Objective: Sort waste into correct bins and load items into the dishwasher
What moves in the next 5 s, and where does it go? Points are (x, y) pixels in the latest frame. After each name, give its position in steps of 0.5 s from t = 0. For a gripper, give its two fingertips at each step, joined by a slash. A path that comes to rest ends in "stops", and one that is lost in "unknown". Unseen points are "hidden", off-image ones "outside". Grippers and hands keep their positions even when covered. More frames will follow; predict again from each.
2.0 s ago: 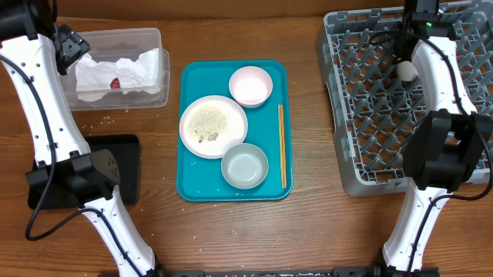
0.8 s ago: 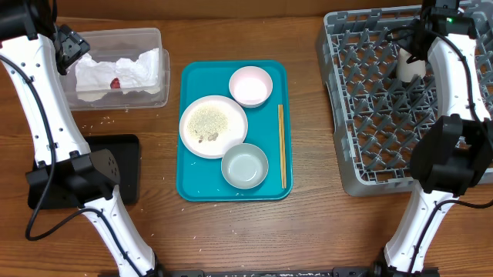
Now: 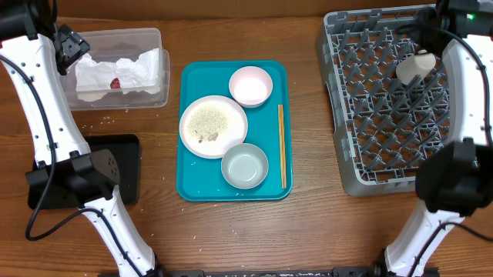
pink bowl: (250, 86) (250, 86) (250, 86) (250, 86) (250, 86) hidden hidden (415, 82) (404, 76) (401, 83) (405, 92)
robot's right gripper: (415, 29)/(422, 35) (272, 34)/(305, 40) (222, 82)/(246, 78) (225, 89)/(241, 88) (235, 89)/(236, 89) (268, 40)/(269, 40) (400, 12)/(400, 13) (422, 61)/(422, 61) (413, 58)/(413, 58) (413, 65)/(413, 65) (455, 63)/(453, 76)

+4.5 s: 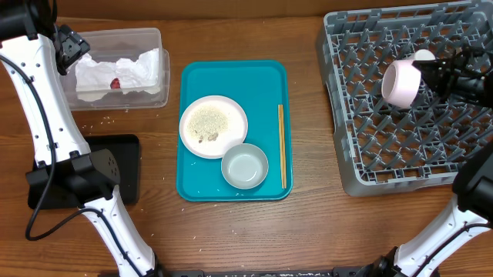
pink bowl: (401, 83) (405, 92) (409, 101) (412, 110) stops
grey bowl: (244, 165) (244, 165) (244, 165) (244, 165) (244, 165) (244, 165) (249, 167) (263, 141) (332, 95) (406, 100) (408, 119)
robot's right gripper: (413, 65)/(413, 65) (455, 63)/(453, 76) (454, 69)/(456, 78) (384, 82)/(386, 83) (252, 139)/(278, 135) (222, 182)/(245, 165) (236, 190)/(244, 183) (233, 174)/(234, 174) (335, 69)/(335, 69) (400, 88)/(400, 88) (412, 112)/(412, 112)

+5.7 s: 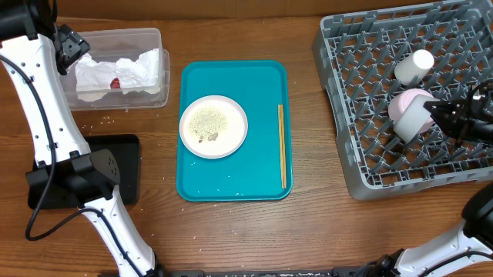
grey bowl: (414, 118) (421, 128) (427, 142) (428, 149) (428, 149) (428, 149) (428, 149) (428, 149) (428, 149) hidden (428, 149)
wooden chopstick: (280, 146) (280, 146) (280, 146) (280, 146) (280, 146) (280, 146) (279, 147) (277, 147) (289, 121) (352, 72) (351, 78)
robot's right gripper: (423, 105)/(423, 106) (428, 115)/(427, 119) (481, 128)/(488, 147) (410, 91)/(424, 105) (284, 105)/(307, 106) (277, 133)/(283, 132) (275, 139)/(284, 139) (278, 142)/(281, 142) (279, 104)/(279, 104) (363, 64)/(363, 64) (340, 74)/(355, 74)

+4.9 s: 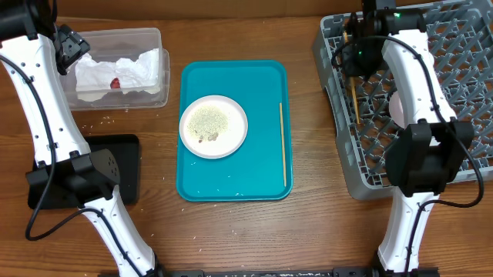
wooden chopstick: (283, 145) (283, 145) (283, 145) (283, 145) (304, 120) (331, 89) (358, 58) (356, 65) (348, 79) (346, 83) (346, 83)
robot's right gripper: (348, 74)/(352, 74) (316, 83)/(347, 84) (263, 129)/(285, 126) (270, 138)/(290, 136) (269, 141)/(287, 139) (281, 133)/(282, 133) (352, 51)/(352, 51) (356, 64)/(356, 64) (336, 62)/(366, 63) (315, 85)/(341, 84) (325, 86)/(334, 86)

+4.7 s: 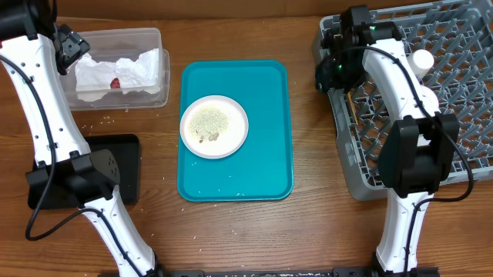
pink bowl: (414, 107) (413, 107) (408, 106) (402, 104) stops
grey bowl: (428, 149) (426, 149) (418, 149) (410, 148) stops
robot's left gripper: (40, 85)/(73, 56) (40, 85)/(73, 56) (40, 85)/(73, 56) (40, 85)/(73, 56) (40, 85)/(73, 56) (40, 85)/(73, 56) (83, 80)/(109, 48) (223, 93)/(252, 86) (247, 127)/(266, 127) (238, 131)/(255, 131) (242, 131)/(248, 132)
robot's right gripper: (318, 89)/(337, 88) (327, 78)/(333, 79) (323, 70)/(331, 72) (311, 62)/(328, 68) (319, 13)/(354, 29) (456, 14)/(485, 46) outside stops

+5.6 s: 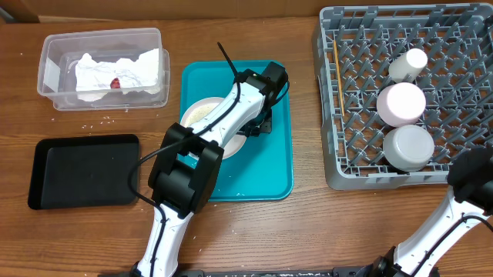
pale pink plate: (214, 129) (210, 133) (184, 127) (153, 119) (122, 136) (105, 142) (100, 140) (97, 137) (95, 134) (97, 130) (97, 128)
rice with food scraps: (209, 125) (204, 129) (180, 124) (148, 118) (115, 138) (101, 151) (99, 155) (95, 162) (92, 168) stops
robot's left gripper: (247, 131)/(247, 131) (240, 138)/(240, 138) (230, 123)/(230, 123) (190, 109)/(190, 109) (147, 113)/(147, 113) (116, 113)/(116, 113) (107, 105)/(107, 105) (87, 105)/(87, 105) (73, 98)/(73, 98) (76, 102)/(76, 102) (70, 102)/(70, 102)

